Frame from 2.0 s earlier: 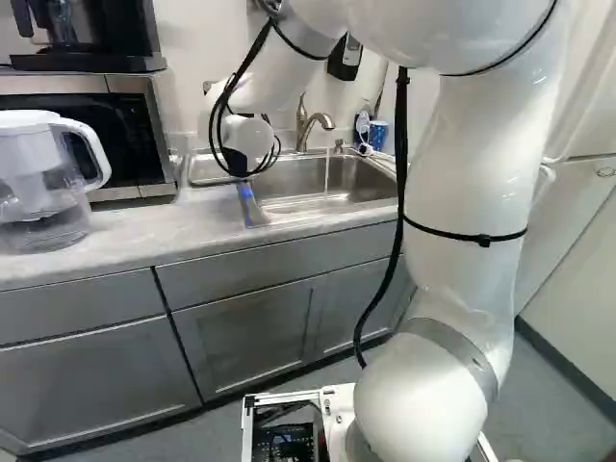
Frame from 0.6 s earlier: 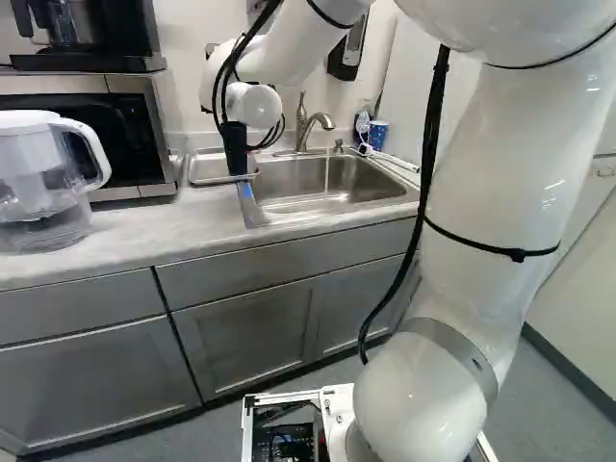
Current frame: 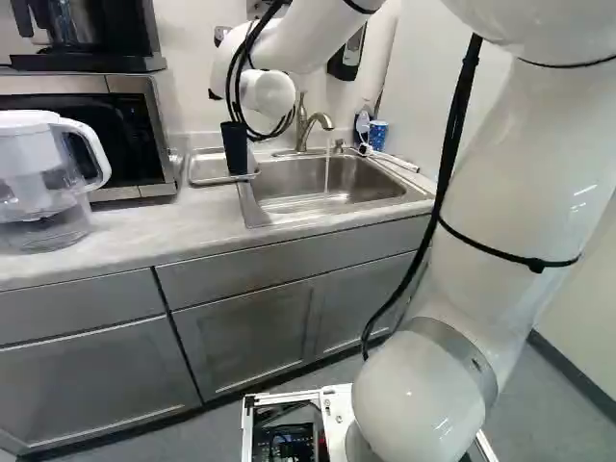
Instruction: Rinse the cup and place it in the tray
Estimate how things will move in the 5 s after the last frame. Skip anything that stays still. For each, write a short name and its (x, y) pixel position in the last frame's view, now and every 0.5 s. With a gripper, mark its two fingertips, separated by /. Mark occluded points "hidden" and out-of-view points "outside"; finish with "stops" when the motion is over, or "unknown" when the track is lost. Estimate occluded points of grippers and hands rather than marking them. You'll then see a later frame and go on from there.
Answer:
robot gripper: (220, 95)/(262, 96) (229, 85)/(271, 85) (238, 79)/(280, 81) (248, 79)/(288, 81) (257, 80)/(295, 82) (266, 81)/(301, 83) (271, 82)/(305, 84) (272, 82)/(304, 84) (272, 81)/(305, 83) (275, 81)/(307, 83) (279, 79)/(312, 81)

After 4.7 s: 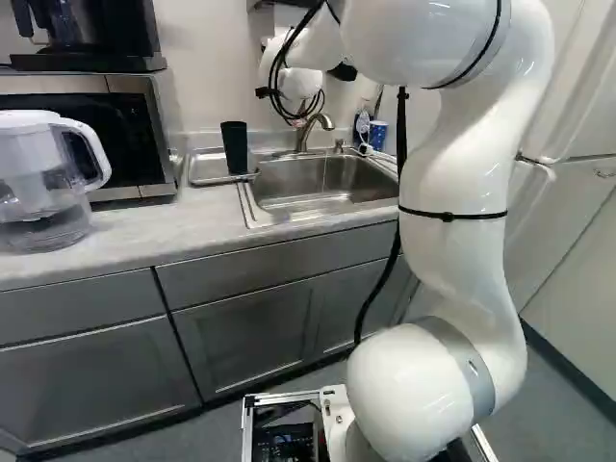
metal faucet handle: (302, 108) (302, 108) (302, 109) (302, 109) (302, 109) (302, 109) (302, 109) (302, 109) (302, 109) (303, 108) (316, 107)
robot gripper: (276, 81)/(309, 83) (281, 77)/(314, 79) (287, 72)/(321, 74) (295, 64)/(331, 66) (306, 59)/(343, 61) (320, 58)/(360, 60) (329, 62)/(371, 64) (335, 65)/(378, 68) stops

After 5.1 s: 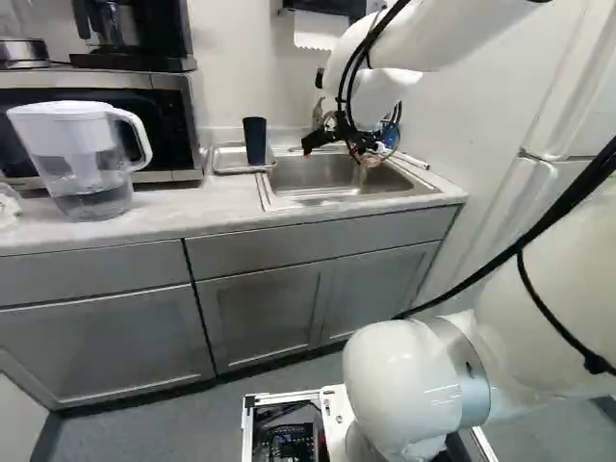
robot gripper: (335, 65)/(378, 68) (335, 65)/(378, 68) (335, 65)/(378, 68) (335, 65)/(378, 68) (335, 65)/(378, 68) (335, 65)/(378, 68) (335, 65)/(378, 68) (335, 67)/(378, 69) (334, 76)/(378, 79) (333, 97)/(378, 99) (330, 129)/(377, 131)

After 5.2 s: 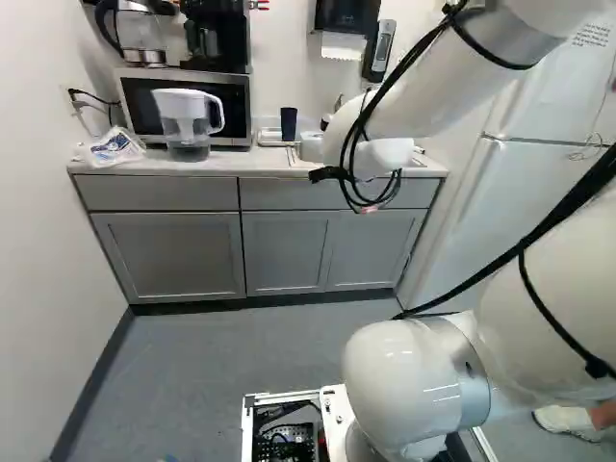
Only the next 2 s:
robot gripper: (328, 145)/(376, 147) (321, 187)/(374, 188) (318, 201)/(375, 202) (315, 208)/(376, 209) (314, 211)/(377, 212)

